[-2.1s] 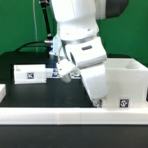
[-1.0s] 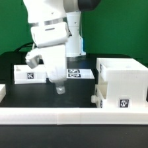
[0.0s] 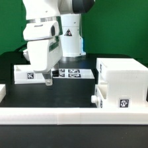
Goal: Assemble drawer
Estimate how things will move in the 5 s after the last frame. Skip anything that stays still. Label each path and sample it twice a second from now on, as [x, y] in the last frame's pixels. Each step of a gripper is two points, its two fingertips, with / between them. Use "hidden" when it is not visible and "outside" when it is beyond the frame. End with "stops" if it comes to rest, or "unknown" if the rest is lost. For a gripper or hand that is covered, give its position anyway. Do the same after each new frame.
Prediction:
small white drawer with knob: [30, 74] [30, 74] [30, 74] [30, 74] [30, 74] [30, 74] [30, 74] [30, 74] [29, 74] [30, 73] [36, 68]
gripper: [50, 84]/[54, 77] [35, 77]/[48, 73] [30, 74]/[48, 71] [27, 68]/[47, 66] [31, 62]/[51, 60] [32, 63]/[51, 62] [34, 73]/[52, 72] [35, 76]/[51, 75] [40, 76]/[44, 76] [42, 75]/[43, 75] [48, 68]/[49, 68]

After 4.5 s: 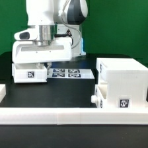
small white drawer with knob: [30, 73] [36, 68] [42, 64] [47, 68] [54, 73] [59, 78] [68, 81] [71, 82] [79, 82] [83, 84] [87, 84]
gripper: [42, 75]/[43, 75] [48, 68]/[49, 68] [56, 65]/[57, 65] [56, 67]/[57, 67] [64, 72]/[64, 72] [64, 75]/[64, 75] [71, 78]/[72, 77] [75, 79]/[75, 78] [79, 79]/[79, 79] [80, 80]/[80, 80] [83, 81]/[83, 80]

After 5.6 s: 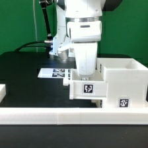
gripper: [85, 81]/[85, 81] [85, 81]/[85, 81] [86, 81]/[85, 81] [84, 81]/[84, 81] [85, 81]/[85, 81] [84, 81]/[84, 81] [82, 82]/[82, 81] [83, 82]/[82, 81] [87, 82]/[87, 81] [87, 83]/[87, 80] [87, 76]/[85, 69]

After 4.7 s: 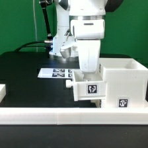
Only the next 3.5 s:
small white drawer with knob: [90, 85] [90, 85] [90, 85] [90, 85] [104, 85] [116, 84] [119, 84] [116, 84]
gripper: [87, 82]/[86, 77] [83, 69]/[81, 62] [62, 68]/[60, 61] [60, 84]/[58, 75] [71, 86]/[69, 76] [88, 87]/[84, 77] [82, 88]/[78, 77] [66, 78]/[63, 70]

